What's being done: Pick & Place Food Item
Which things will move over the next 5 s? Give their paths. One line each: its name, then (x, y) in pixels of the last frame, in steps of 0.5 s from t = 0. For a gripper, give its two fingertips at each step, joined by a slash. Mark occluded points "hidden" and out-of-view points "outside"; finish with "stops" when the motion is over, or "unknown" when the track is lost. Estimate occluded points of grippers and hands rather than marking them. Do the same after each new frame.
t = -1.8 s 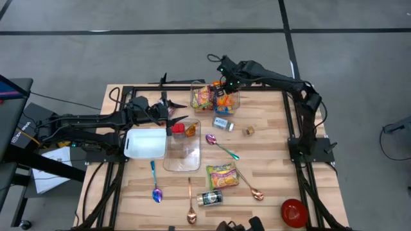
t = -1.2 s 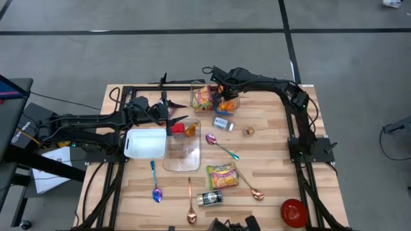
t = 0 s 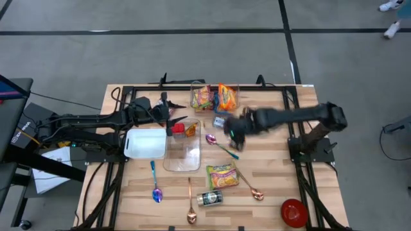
yellow-green noodle packet: (222, 176) (222, 176) (222, 176) (222, 176) (223, 176) (223, 176) (223, 151) (222, 119) (223, 104) (226, 91) (229, 92)
robot's left gripper: (187, 108)/(188, 116) (187, 108)/(188, 116) (188, 110)/(189, 119) (188, 110)/(189, 118) (188, 110)/(189, 118) (188, 110)/(189, 118) (188, 110)/(189, 118) (186, 104)/(188, 112) (180, 100)/(183, 108) (178, 106)/(180, 115) (178, 106)/(180, 115)
robot's right gripper: (234, 134)/(238, 126) (230, 168)/(230, 160) (226, 175)/(226, 168) (225, 178)/(225, 171) (226, 178)/(226, 171) (227, 175)/(227, 174) (227, 170)/(227, 170) (226, 123)/(226, 123) (227, 94)/(227, 94) (224, 91)/(224, 91) (230, 92)/(230, 92)

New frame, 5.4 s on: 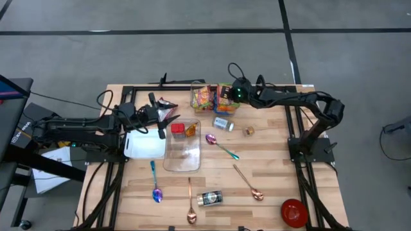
small brown spice jar: (249, 132) hidden hidden hidden hidden hidden hidden hidden hidden (227, 143) (226, 148)
robot's left gripper: (178, 106)/(180, 115) (178, 106)/(180, 115) (179, 109)/(181, 117) (180, 114)/(181, 122) (180, 115)/(181, 124) (180, 115)/(181, 124) (180, 115)/(181, 124) (180, 115)/(181, 124) (181, 116)/(181, 126) (182, 122)/(182, 131) (198, 151)/(197, 159)
robot's right gripper: (227, 93)/(227, 93) (225, 92)/(228, 92) (232, 115)/(237, 109) (246, 134)/(246, 127) (252, 137)/(251, 127) (249, 135)/(246, 125) (248, 138)/(245, 129) (245, 138)/(245, 132) (228, 139)/(228, 132) (222, 143)/(223, 135) (223, 155)/(222, 146)

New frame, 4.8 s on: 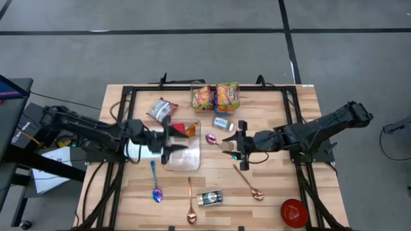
small brown spice jar: (227, 146) (225, 151) (215, 157) (213, 159) (211, 161) (211, 161) (211, 162) stops
robot's left gripper: (190, 139)/(189, 148) (209, 159)/(209, 166) (208, 151)/(209, 158) (202, 161)/(203, 165) (202, 161)/(203, 166) (202, 164)/(203, 169) (202, 164)/(203, 169) (199, 158)/(203, 168) (195, 152)/(199, 166) (196, 153)/(199, 167) (198, 161)/(199, 174)
robot's right gripper: (223, 152)/(222, 143) (221, 156)/(220, 147) (211, 163)/(210, 154) (208, 163)/(207, 153) (208, 167)/(206, 157) stops

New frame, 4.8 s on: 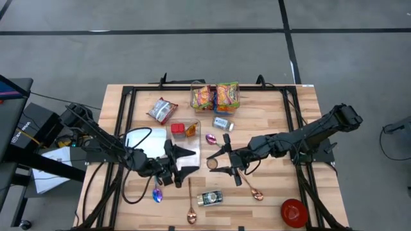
small brown spice jar: (212, 164) (214, 166) (215, 168) (208, 171) (203, 172) (202, 171) (199, 170) (193, 165) (188, 161) (184, 156) (184, 151)
robot's left gripper: (196, 154)/(199, 168) (199, 168)/(199, 181) (201, 180)/(196, 193) (205, 173)/(201, 184) (203, 176)/(203, 181) (204, 172)/(204, 176) (204, 171)/(204, 174) (204, 170)/(203, 173) (200, 160)/(201, 165) (188, 141)/(190, 151) (190, 138)/(191, 150)
robot's right gripper: (209, 170)/(207, 160) (211, 172)/(208, 162) (212, 174)/(209, 165) (203, 176)/(199, 167) (201, 179)/(197, 169) (200, 179)/(196, 169) (200, 179)/(195, 170) (200, 179)/(195, 168) (205, 174)/(201, 159) (214, 173)/(212, 159) (220, 179)/(219, 165)

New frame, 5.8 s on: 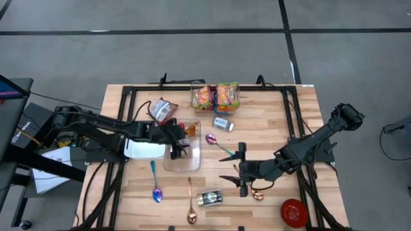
robot's left gripper: (187, 135)/(189, 145) (189, 135)/(190, 145) (192, 136)/(194, 146) (193, 134)/(194, 145) (196, 135)/(197, 147) (192, 157)/(187, 171) (172, 184)/(162, 198) (174, 163)/(172, 179) stops
robot's right gripper: (219, 175)/(219, 161) (219, 175)/(219, 161) (219, 175)/(219, 161) (219, 175)/(219, 161) (219, 175)/(219, 161) (220, 175)/(220, 161) (224, 184)/(221, 170) (222, 195)/(218, 182) (219, 203)/(215, 189) stops

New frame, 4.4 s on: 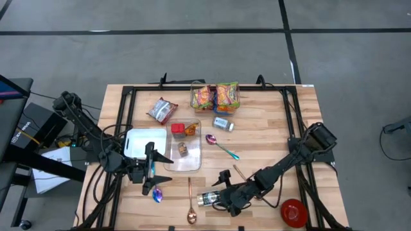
black-labelled spice jar: (210, 198) (210, 198) (209, 197) (209, 197) (210, 193) (212, 188) (213, 184) (214, 181) (212, 180) (212, 180) (210, 174)
robot's left gripper: (174, 163)/(172, 179) (174, 163)/(172, 179) (174, 163)/(172, 179) (174, 163)/(172, 179) (175, 165)/(173, 180) (190, 173)/(190, 184) (203, 177)/(201, 191) (203, 179)/(200, 194) (205, 175)/(203, 190) (206, 176)/(204, 186) (206, 175)/(205, 186)
robot's right gripper: (217, 203)/(213, 185) (217, 204)/(213, 187) (217, 202)/(214, 186) (217, 200)/(215, 188) (219, 203)/(216, 190) (221, 189)/(219, 175) (223, 188)/(220, 174) (223, 185)/(220, 171) (220, 184)/(218, 170) (220, 185)/(218, 170) (219, 183)/(217, 165)

